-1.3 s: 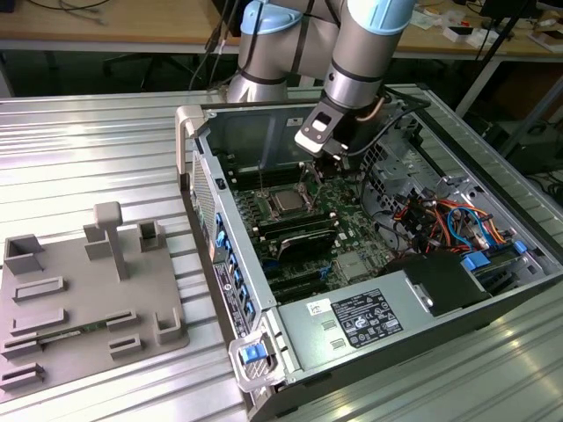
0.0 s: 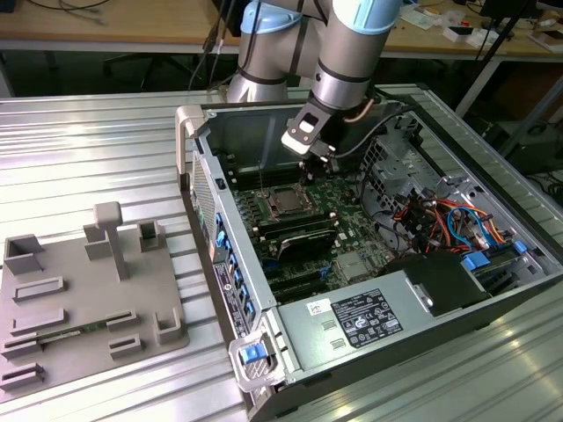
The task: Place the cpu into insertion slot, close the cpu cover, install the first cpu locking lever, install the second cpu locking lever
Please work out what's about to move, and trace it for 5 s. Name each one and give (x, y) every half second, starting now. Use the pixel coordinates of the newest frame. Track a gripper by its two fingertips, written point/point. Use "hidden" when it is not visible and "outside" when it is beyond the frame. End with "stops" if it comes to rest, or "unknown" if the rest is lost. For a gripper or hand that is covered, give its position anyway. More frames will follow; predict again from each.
gripper: (309, 179)/(309, 179) (305, 180)/(305, 180) (294, 183)/(294, 182) (287, 184)/(286, 184) (285, 185)/(285, 185) (285, 187)/(285, 187) (283, 189)/(283, 189) (279, 191)/(279, 191) (277, 194)/(277, 194) (274, 197)/(274, 196) (275, 191)/(275, 190)

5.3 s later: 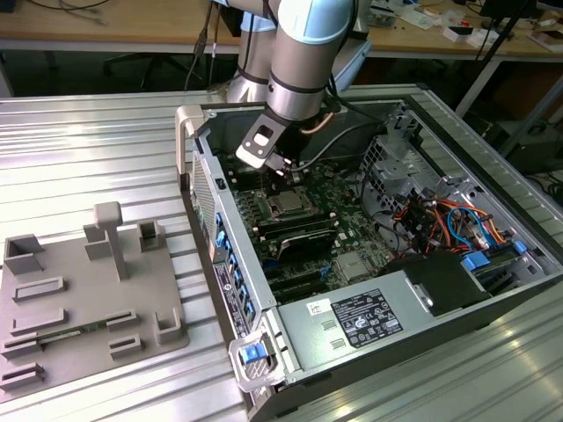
gripper: (276, 190)/(275, 190) (276, 190)/(275, 190) (274, 193)/(274, 193) (273, 195)/(273, 195) (272, 195)/(272, 195) (272, 195)/(272, 195) (273, 192)/(273, 191) (278, 191)/(278, 191) (283, 191)/(283, 191) (285, 193)/(285, 193) (286, 194)/(286, 194)

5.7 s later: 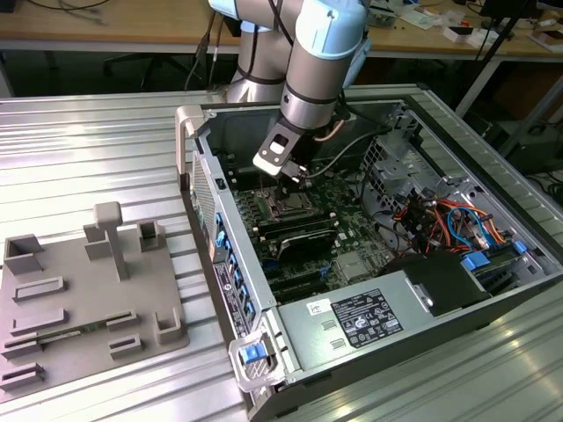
gripper: (286, 193)/(285, 193) (287, 191)/(287, 191) (288, 194)/(288, 194) (288, 196)/(288, 196) (287, 194)/(286, 193) (288, 186)/(288, 186) (289, 183)/(289, 182) (289, 182)/(289, 182) (289, 182)/(289, 182) (290, 179)/(290, 179) (293, 170)/(293, 170)

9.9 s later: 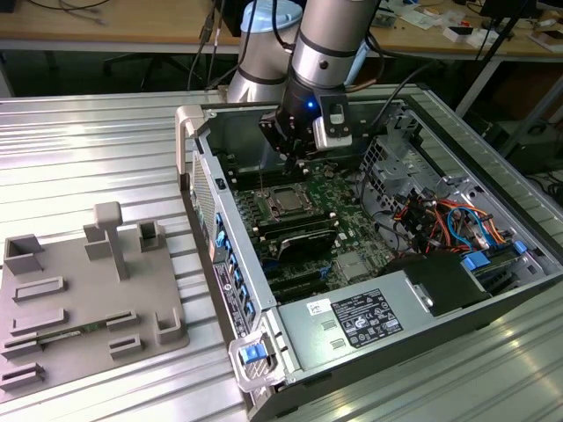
gripper: (291, 167)/(291, 167) (288, 168)/(288, 168) (284, 170)/(284, 170) (283, 172)/(282, 172) (282, 173)/(282, 173) (281, 173)/(280, 173) (276, 175)/(275, 175) (272, 176)/(271, 176) (269, 178)/(268, 178) stops

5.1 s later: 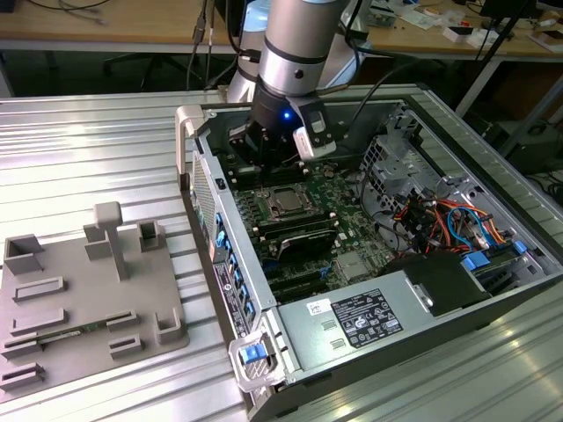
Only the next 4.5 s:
gripper: (266, 178)/(265, 178) (265, 177)/(264, 177) (262, 174)/(262, 174) (261, 172)/(261, 172) (260, 171)/(259, 171) (258, 169)/(258, 169) (258, 167)/(258, 167) (267, 166)/(267, 166) (276, 166)/(275, 166) (278, 166)/(277, 166)

